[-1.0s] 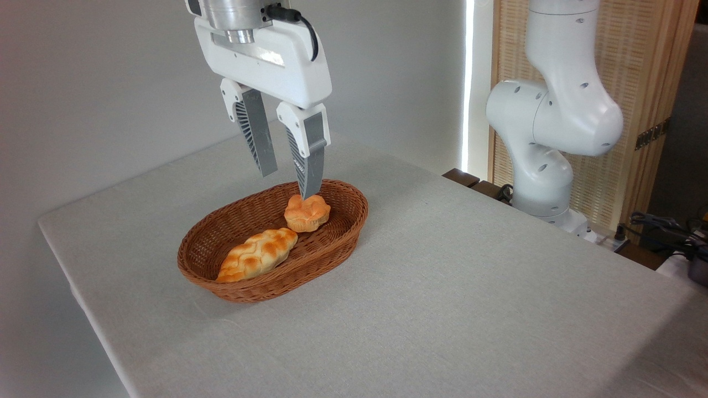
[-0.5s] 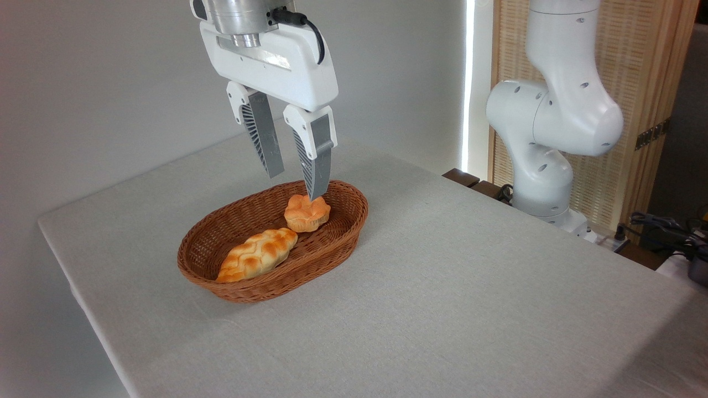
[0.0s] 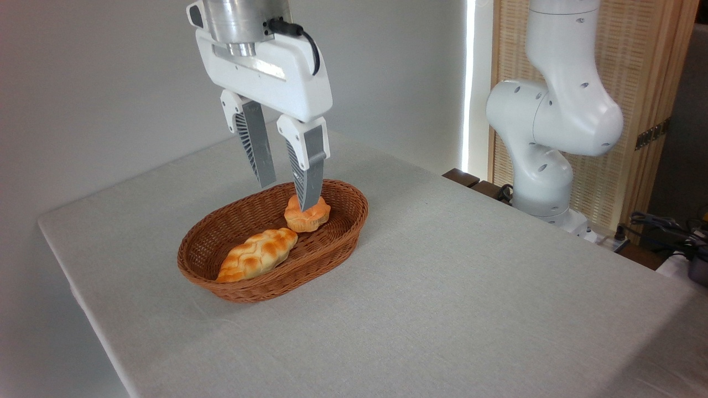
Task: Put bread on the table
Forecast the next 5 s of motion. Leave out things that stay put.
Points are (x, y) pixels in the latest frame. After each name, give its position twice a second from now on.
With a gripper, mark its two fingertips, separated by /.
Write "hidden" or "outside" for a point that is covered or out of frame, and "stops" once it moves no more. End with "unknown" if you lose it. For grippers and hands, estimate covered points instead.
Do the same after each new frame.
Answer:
round orange muffin bread: (308, 212) (308, 212) (308, 212) (305, 213) (302, 213) (300, 209) (298, 203) (306, 208) (343, 259) (354, 298) (357, 310)
robot gripper: (267, 186)/(306, 210) (267, 188)/(305, 213) (284, 169)/(314, 195) (289, 186)/(314, 210) (293, 203)/(314, 225) (293, 202)/(310, 219) (290, 195)/(305, 209) (298, 199)/(311, 209) (333, 248)/(347, 260) (344, 287)/(357, 299) (332, 263)/(351, 280)

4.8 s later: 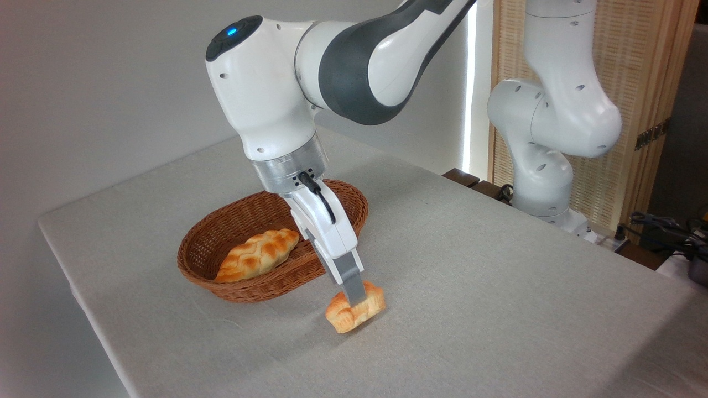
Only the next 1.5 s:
round orange muffin bread: (355, 307) (359, 314) (363, 320) (363, 320)
robot gripper: (344, 291)/(357, 304) (315, 220)/(341, 244) (288, 165)/(325, 195) (274, 168)/(311, 195)

